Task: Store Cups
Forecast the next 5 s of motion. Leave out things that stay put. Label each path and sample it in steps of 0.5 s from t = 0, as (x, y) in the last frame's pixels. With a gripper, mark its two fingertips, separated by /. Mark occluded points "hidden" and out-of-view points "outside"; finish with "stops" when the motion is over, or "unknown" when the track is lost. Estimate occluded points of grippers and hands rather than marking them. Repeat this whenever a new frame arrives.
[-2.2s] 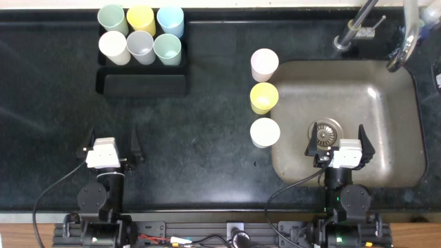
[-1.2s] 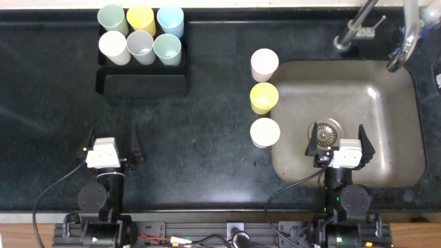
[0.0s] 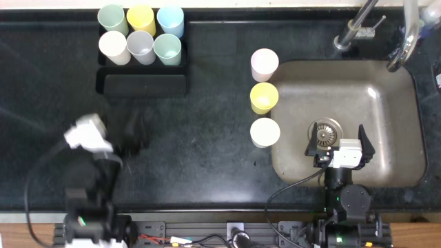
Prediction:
pink cup: (264, 65) (264, 65) (264, 65) (264, 65) (259, 61) (255, 57) (196, 26) (108, 61) (110, 71) stops
left gripper: (99, 110)/(138, 110) (189, 14)/(226, 21) (236, 46)/(269, 63) (247, 55)/(255, 60) (244, 53)/(251, 57) (242, 51)/(247, 55) (182, 24)/(187, 25) (96, 64)/(100, 61) (97, 73)/(101, 69) stops

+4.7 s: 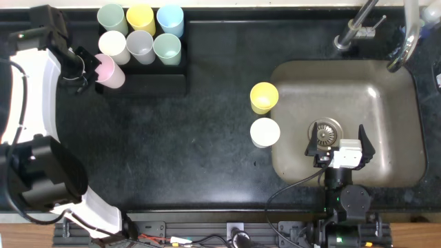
yellow cup: (264, 99) (264, 99) (264, 99) (264, 99) (264, 99) (264, 99) (264, 99) (264, 99) (251, 83) (160, 79) (133, 76)
left gripper: (94, 73)/(99, 70) (96, 75)/(100, 71) (96, 77)/(103, 71) (85, 83)/(107, 59) (139, 86)/(166, 72) (209, 87)/(238, 90) (238, 90)/(267, 99) (249, 94)/(254, 96) (237, 79)/(242, 81) (149, 82)/(153, 79) (122, 81)/(126, 78)

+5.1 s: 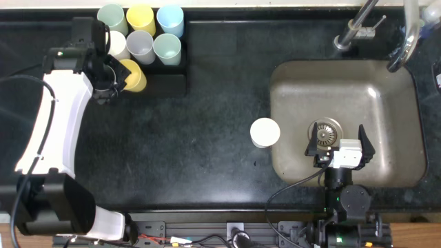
yellow cup: (130, 75) (136, 71) (139, 74) stops
left gripper: (119, 81)/(123, 77) (126, 76)/(130, 73) (129, 79)/(133, 76) (130, 81)/(134, 77) (118, 92)/(144, 70) (96, 101)/(128, 80) (60, 155)/(104, 151) (91, 132)/(132, 133) (102, 125)/(142, 127) stops

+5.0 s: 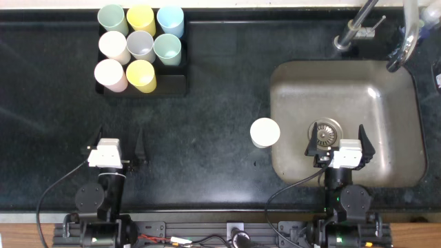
white cup: (265, 133) (265, 133) (265, 133) (265, 133) (265, 133) (265, 133) (267, 131) (241, 90) (194, 84) (175, 80) (175, 76)
right gripper: (316, 122)/(361, 124) (314, 121)/(360, 123) (303, 130)/(344, 129) (285, 130)/(322, 126) (273, 129)/(308, 122) (268, 131)/(300, 121) (273, 128)/(284, 124) (253, 88)/(257, 86) (204, 80)/(209, 77) (184, 76)/(188, 73) (184, 73)/(188, 70)

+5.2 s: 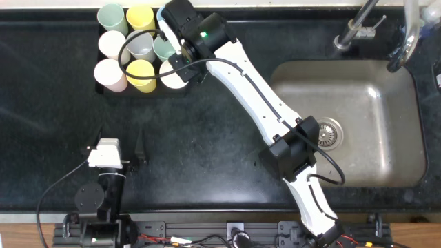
right gripper: (183, 72)/(187, 69) (182, 73)/(186, 70) (183, 75)/(187, 72) (184, 76)/(188, 74) (178, 81)/(198, 69) (234, 76)/(265, 71) (317, 69)/(358, 77) (324, 89)/(369, 93) (306, 116)/(347, 118) (306, 123)/(347, 125) (308, 122)/(350, 123)

